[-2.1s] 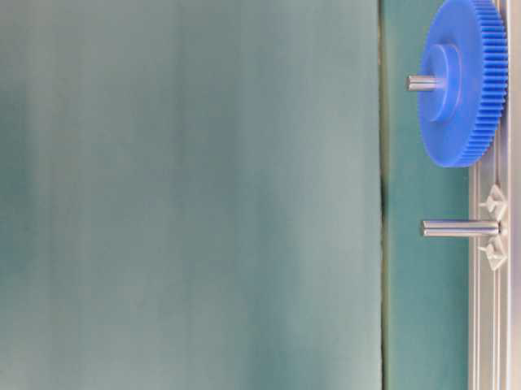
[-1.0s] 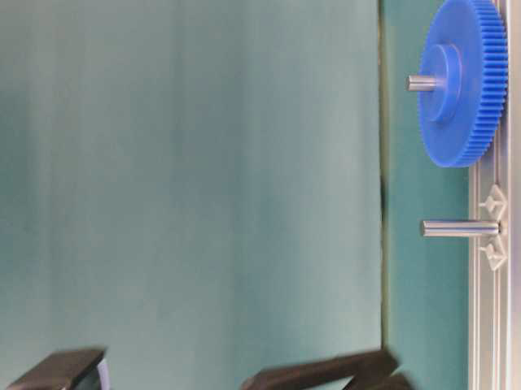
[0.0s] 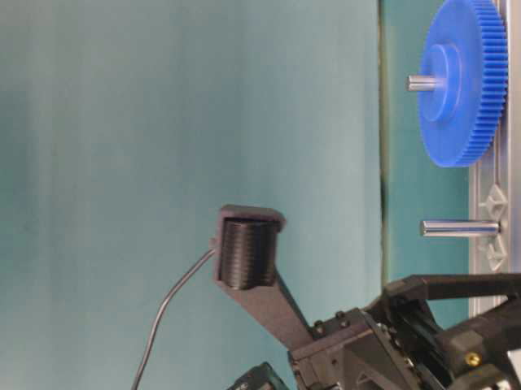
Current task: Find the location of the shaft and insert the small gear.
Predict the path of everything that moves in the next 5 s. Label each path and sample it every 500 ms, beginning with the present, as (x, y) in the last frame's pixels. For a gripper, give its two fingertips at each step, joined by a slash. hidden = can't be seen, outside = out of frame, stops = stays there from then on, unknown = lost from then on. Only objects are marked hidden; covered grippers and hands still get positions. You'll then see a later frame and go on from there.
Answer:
small blue gear: hidden hidden hidden hidden (435, 256) (414, 227) (425, 214) (420, 227) (422, 224) (424, 238) (433, 284)
black robot gripper: outside outside outside outside (433, 262)/(407, 246) (413, 229)/(390, 217) (427, 208)/(403, 198) (420, 228)/(397, 216) (422, 218)/(400, 207) (424, 235)/(402, 223) (436, 299)/(409, 278)

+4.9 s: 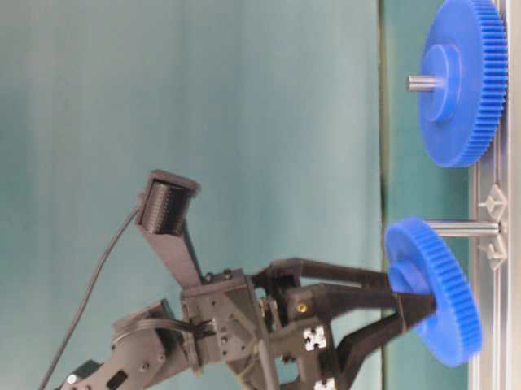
small blue gear: (433, 291) (433, 257) (413, 232) (419, 236) (419, 232) (419, 228) (418, 228) (418, 228) (419, 228) (431, 228) (479, 228)
black robot gripper: (435, 305)/(409, 284) (440, 279)/(412, 258) (404, 240)/(384, 226) (418, 248)/(394, 230) (418, 238)/(396, 221) (418, 229)/(397, 213) (412, 227)/(381, 211) (402, 218)/(375, 205) (391, 205)/(377, 196) (367, 205)/(361, 200) (294, 255)/(287, 250)

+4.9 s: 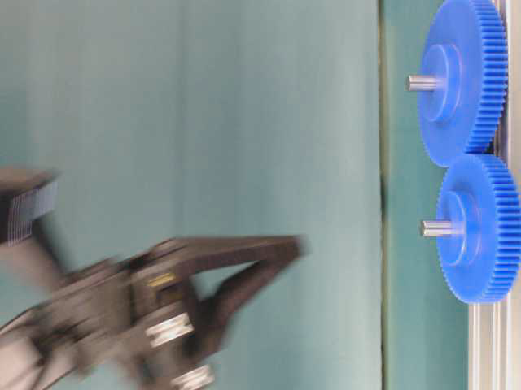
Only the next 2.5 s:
black robot gripper: (303, 246)/(296, 242) (259, 292)/(252, 282) (266, 296)/(259, 286) (258, 291)/(250, 282) (262, 292)/(254, 283) (261, 300)/(253, 289)

